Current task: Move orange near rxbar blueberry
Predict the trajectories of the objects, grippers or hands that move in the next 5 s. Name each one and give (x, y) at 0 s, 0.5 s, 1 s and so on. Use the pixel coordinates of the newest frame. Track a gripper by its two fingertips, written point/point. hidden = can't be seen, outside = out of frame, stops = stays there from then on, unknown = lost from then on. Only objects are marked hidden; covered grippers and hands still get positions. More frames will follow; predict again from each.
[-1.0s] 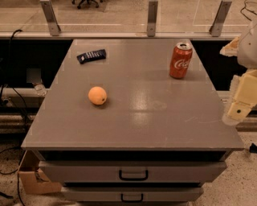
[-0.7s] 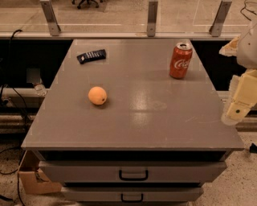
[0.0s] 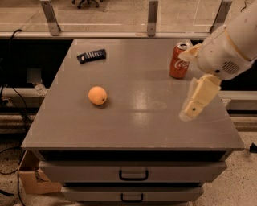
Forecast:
orange: (98, 96) (98, 96) (98, 96) (98, 96) (98, 96) (98, 96) (98, 96) (98, 96) (98, 96) (110, 87) (127, 72)
robot gripper: (184, 117)/(180, 56) (156, 114)/(156, 55) (147, 113)/(147, 55) (132, 115)/(134, 61) (118, 115)/(120, 66) (109, 117)/(112, 69) (103, 118)/(106, 72) (97, 113)/(100, 80) (94, 105)/(98, 88) (106, 96)/(109, 79) (122, 80)/(127, 65)

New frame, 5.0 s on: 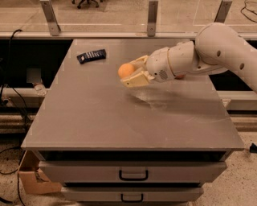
orange: (127, 72) (123, 64) (119, 57) (116, 52) (112, 52) (110, 53) (108, 54) (107, 54) stops
robot gripper: (122, 80)/(127, 65) (118, 73)/(124, 58) (115, 65)/(120, 52) (111, 59)/(116, 48) (107, 59)/(113, 49) (104, 59)/(110, 49) (103, 60)/(109, 50) (102, 61)/(107, 51) (100, 61)/(106, 51) (97, 69)/(110, 50) (98, 70)/(115, 48)

